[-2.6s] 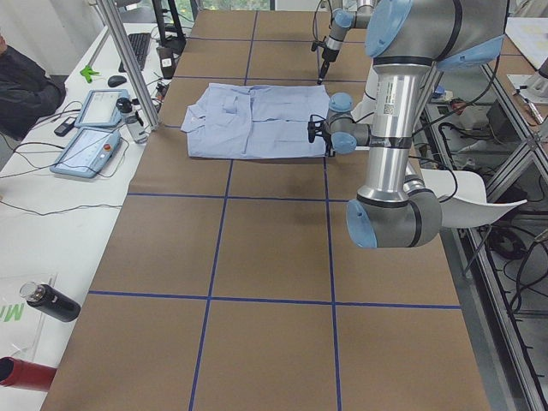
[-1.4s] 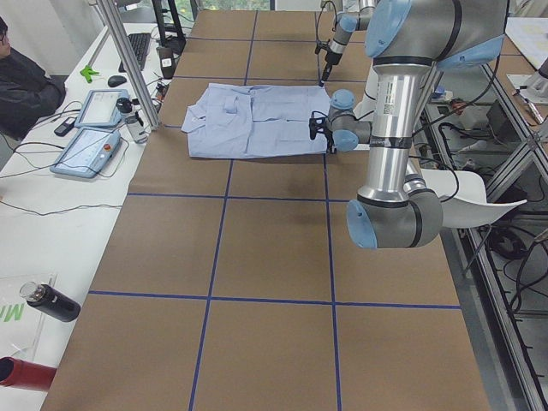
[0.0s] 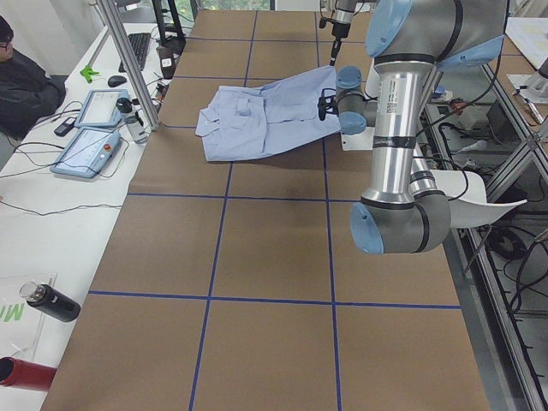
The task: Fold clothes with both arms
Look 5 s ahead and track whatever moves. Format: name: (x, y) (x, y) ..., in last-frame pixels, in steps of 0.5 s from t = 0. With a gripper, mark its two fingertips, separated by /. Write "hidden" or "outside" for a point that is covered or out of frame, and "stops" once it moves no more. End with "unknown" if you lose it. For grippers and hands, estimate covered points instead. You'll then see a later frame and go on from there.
robot's left gripper: (342, 133)/(342, 132) (360, 111)/(360, 111) (317, 125)/(317, 125) (276, 118)/(276, 118) (252, 124)/(252, 124) (235, 145)/(235, 145) (229, 154)/(229, 153) (227, 153)/(228, 151) (235, 159)/(242, 145) (258, 169)/(265, 151) (274, 167)/(279, 149)
robot's right gripper: (329, 68)/(329, 68) (338, 43)/(338, 43) (309, 48)/(309, 48) (281, 48)/(281, 48) (261, 56)/(261, 56) (252, 67)/(253, 66) (251, 69)/(251, 69) (249, 70)/(250, 68) (247, 66)/(251, 58) stops

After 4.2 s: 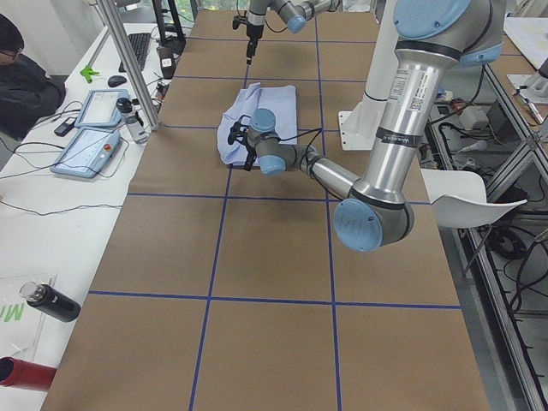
light blue shirt: (259, 126) (259, 126) (259, 126) (259, 126) (259, 126) (257, 129) (252, 138) (247, 147) (242, 152) (238, 154) (237, 155)
robot's left gripper: (246, 166)/(254, 149) (267, 169)/(273, 150) (279, 167)/(284, 148) (286, 167)/(291, 149) (288, 166)/(291, 152) (292, 163)/(292, 162) (281, 175)/(282, 175) (230, 185)/(230, 184) (190, 178)/(190, 177) (182, 174)/(190, 163) (196, 178)/(208, 162)
robot's right gripper: (248, 65)/(252, 56) (249, 64)/(252, 56) (249, 64)/(252, 56) (249, 64)/(252, 56) (249, 63)/(252, 56) (249, 63)/(252, 55) (249, 64)/(253, 56) (250, 64)/(253, 57) (253, 66)/(257, 58) (254, 74)/(259, 67) (252, 94)/(258, 85)

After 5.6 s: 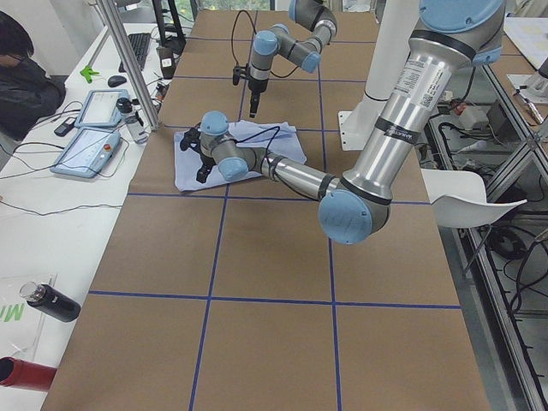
robot's left gripper: (206, 182)/(218, 165) (211, 183)/(222, 165) (213, 183)/(224, 165) (213, 183)/(224, 165) (214, 182)/(225, 164) (214, 181)/(225, 163) (214, 181)/(225, 163) (222, 169)/(230, 150) (260, 157)/(263, 136) (290, 163)/(286, 144) (296, 169)/(292, 152)
robot's right gripper: (254, 123)/(253, 109) (265, 139)/(258, 122) (273, 139)/(263, 122) (274, 138)/(264, 122) (273, 137)/(263, 121) (262, 124)/(252, 108) (258, 106)/(248, 91) (255, 100)/(248, 86) (256, 101)/(256, 92) (259, 99)/(263, 92) (259, 99)/(263, 92)

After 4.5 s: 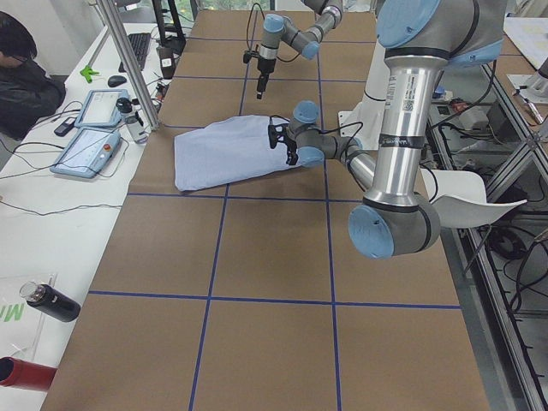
robot's left gripper: (290, 164)/(287, 145) (296, 169)/(292, 152) (298, 168)/(294, 154) (300, 166)/(297, 155) (300, 161)/(299, 158) (300, 159)/(299, 158) stops
robot's right gripper: (259, 99)/(263, 92) (259, 99)/(263, 92) (260, 99)/(263, 92) (260, 99)/(263, 92) (263, 102)/(267, 95) (276, 115)/(285, 108) (282, 122)/(292, 116) (279, 130)/(290, 124) stops

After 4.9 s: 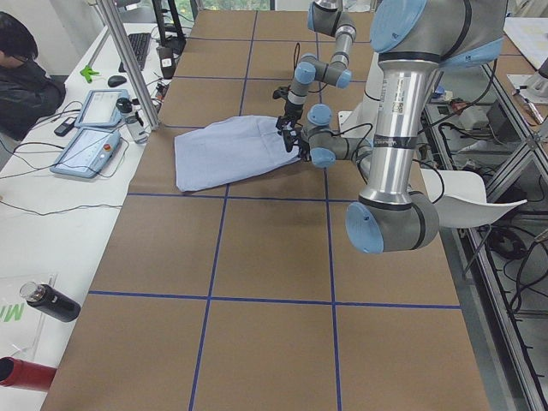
light blue shirt: (236, 152) (236, 152) (243, 149) (253, 143) (264, 137) (269, 135) (271, 135) (272, 135) (270, 137) (268, 140) (266, 141)
robot's left gripper: (300, 156)/(300, 156) (300, 156)/(300, 156) (300, 156)/(300, 156) (302, 150)/(302, 149) (313, 127)/(313, 127) (328, 105)/(328, 105) (316, 105)/(316, 104) (292, 114)/(292, 113) (270, 132)/(270, 131) (257, 145)/(257, 145) (251, 150)/(251, 150)
robot's right gripper: (280, 134)/(291, 127) (280, 136)/(290, 131) (284, 135)/(285, 134) (285, 127)/(285, 126) (305, 104)/(306, 103) (323, 89)/(324, 88) (305, 88)/(306, 87) (282, 91)/(283, 91) (260, 107)/(260, 106) (250, 116)/(250, 115) (244, 121)/(244, 121)

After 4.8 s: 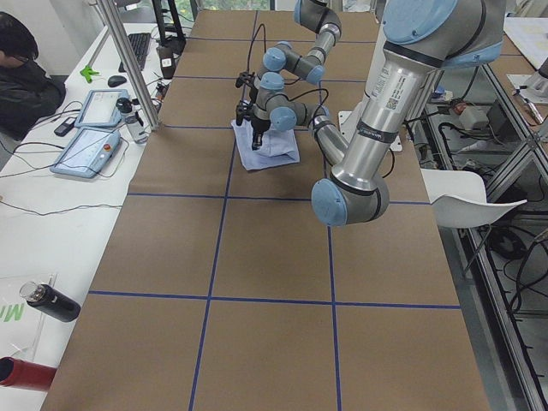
robot's left gripper: (253, 149)/(253, 149) (247, 150)/(247, 150) (242, 151)/(243, 140) (233, 156)/(240, 139) (223, 180)/(237, 164) (216, 231)/(235, 211) (231, 268)/(246, 243) (241, 293)/(252, 264) (251, 296)/(261, 267) (260, 299)/(268, 269) (260, 299)/(269, 269)
robot's right gripper: (247, 120)/(247, 120) (240, 122)/(242, 120) (233, 120)/(240, 112) (236, 108)/(242, 97) (247, 69)/(248, 58) (258, 33)/(256, 23) (279, 9)/(275, 1) (286, 6)/outside (282, 7)/outside stops

